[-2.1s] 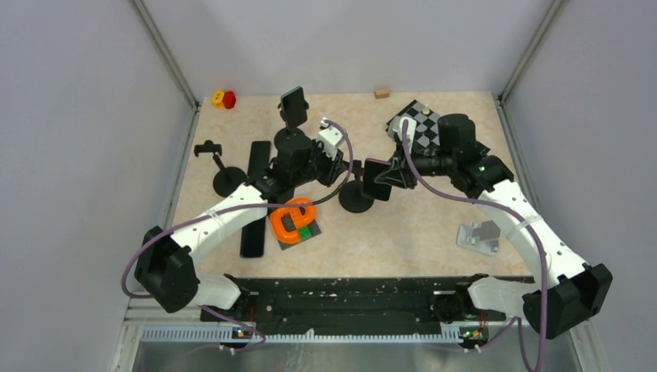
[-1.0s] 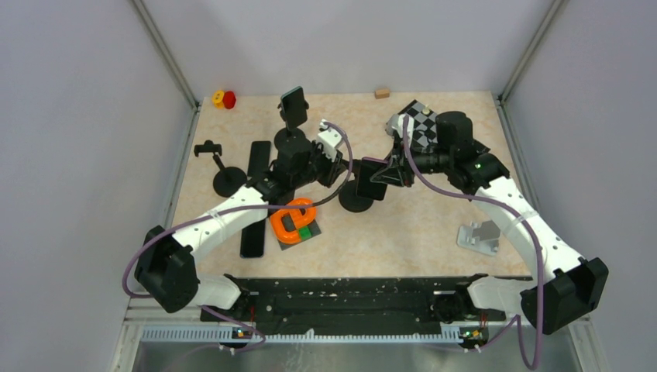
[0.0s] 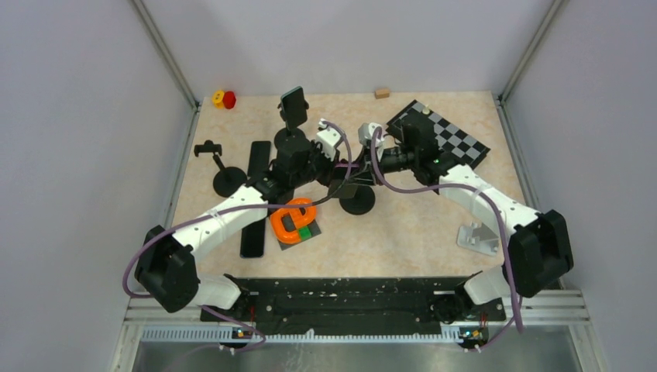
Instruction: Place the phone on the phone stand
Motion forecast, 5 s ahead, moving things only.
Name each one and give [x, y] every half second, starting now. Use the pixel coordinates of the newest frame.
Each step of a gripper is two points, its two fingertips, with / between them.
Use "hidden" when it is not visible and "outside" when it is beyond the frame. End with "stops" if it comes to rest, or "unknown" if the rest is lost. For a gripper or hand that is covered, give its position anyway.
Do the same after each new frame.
purple-edged phone: [345, 180] [344, 179] [345, 178] [347, 177] [350, 174] [357, 172] stops
right gripper: [348, 182]/[352, 168] [349, 181]/[349, 168] [354, 179]/[346, 168] [358, 178]/[348, 168] [358, 176]/[351, 164] [360, 175]/[359, 163] stops

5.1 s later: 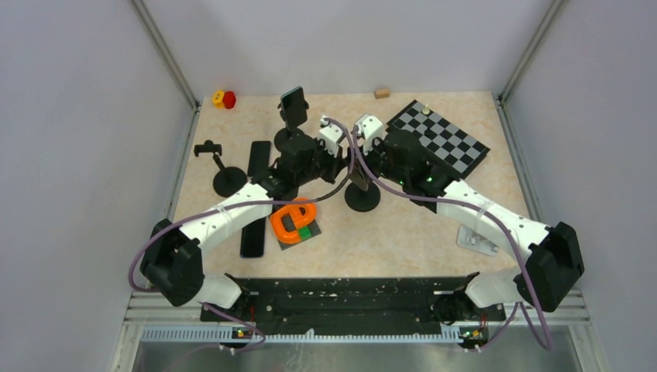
purple-edged phone: [357, 170] [364, 178] [366, 185] [366, 184] [367, 178] [373, 173] [372, 172] [372, 172] [367, 152] [368, 118] [367, 105]
black round-base phone stand: [361, 186] [366, 194] [366, 199] [367, 199] [368, 195] [375, 190] [375, 190] [375, 190] [369, 175] [369, 141] [369, 127]
left gripper: [348, 168]/[350, 160] [344, 186]/[351, 160] [340, 193]/[350, 166] [339, 195]/[350, 170] [333, 204]/[350, 184] [328, 207]/[348, 188] [328, 206]/[347, 188] [327, 205]/[346, 186] [316, 188]/[334, 170] [309, 180]/[327, 161] [306, 177]/[322, 158]
right gripper: [364, 175]/[357, 161] [371, 183]/[359, 168] [372, 188]/[358, 176] [374, 188]/[358, 175] [374, 183]/[359, 170] [379, 179]/[363, 165] [380, 180]/[365, 164] [382, 182]/[370, 160] [376, 161]/[362, 143] [376, 124]/[362, 109] [375, 111]/[360, 97]

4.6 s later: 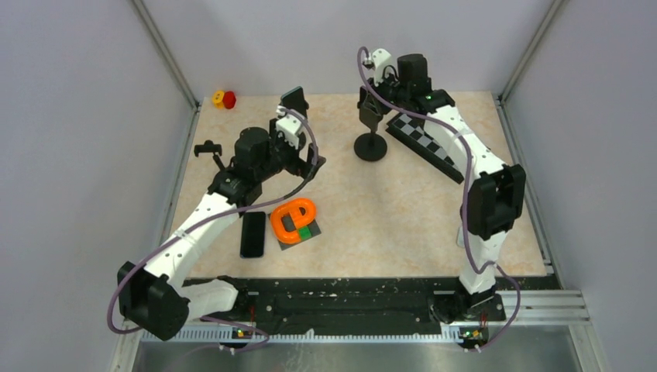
silver metal phone stand: [479, 237] [479, 237] [479, 237] [479, 237] [479, 237] [483, 238] [488, 239] [484, 237] [454, 225] [414, 203] [402, 193]
left gripper: [308, 179]/[325, 160] [306, 177]/[321, 157] [290, 174]/[300, 155] [283, 188]/[294, 164] [287, 204]/[298, 178] [293, 209]/[305, 185] stops
right gripper: [377, 116]/[362, 101] [375, 109]/[359, 96] [375, 106]/[359, 91] [413, 144]/[399, 125] [458, 198]/[445, 173] [476, 232]/[461, 210] [481, 234]/[471, 220] [479, 228]/[472, 222] [451, 216]/[444, 213] [409, 195]/[403, 193] [403, 184]/[391, 184]

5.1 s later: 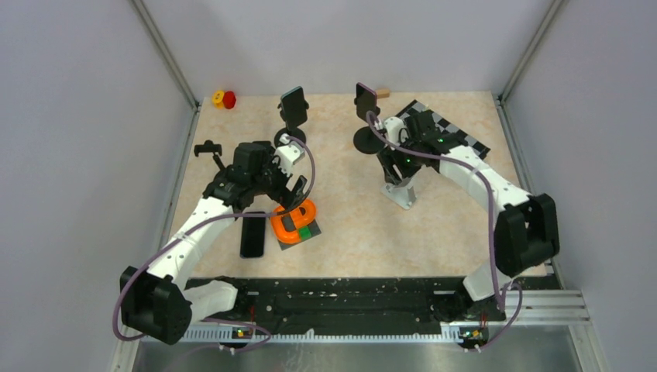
silver metal phone stand: [400, 191] [399, 191] [399, 189] [398, 182] [391, 176] [375, 183] [370, 189] [370, 192] stops
left gripper: [294, 210]/[307, 186] [294, 210]/[307, 186] [294, 210]/[307, 186] [294, 210]/[307, 186] [290, 212]/[305, 187] [274, 220]/[292, 194] [259, 223]/[280, 203] [251, 220]/[273, 212] [243, 218]/[266, 222] [241, 215]/[264, 222] [240, 213]/[264, 220]
right gripper: [404, 182]/[390, 183] [416, 190]/[406, 182] [410, 190]/[397, 191] [409, 178]/[402, 178] [406, 169]/[401, 168] [392, 174]/[387, 173] [385, 179]/[380, 178] [384, 181]/[379, 179] [382, 182]/[377, 180] [381, 182]/[374, 181] [380, 183]/[371, 181]

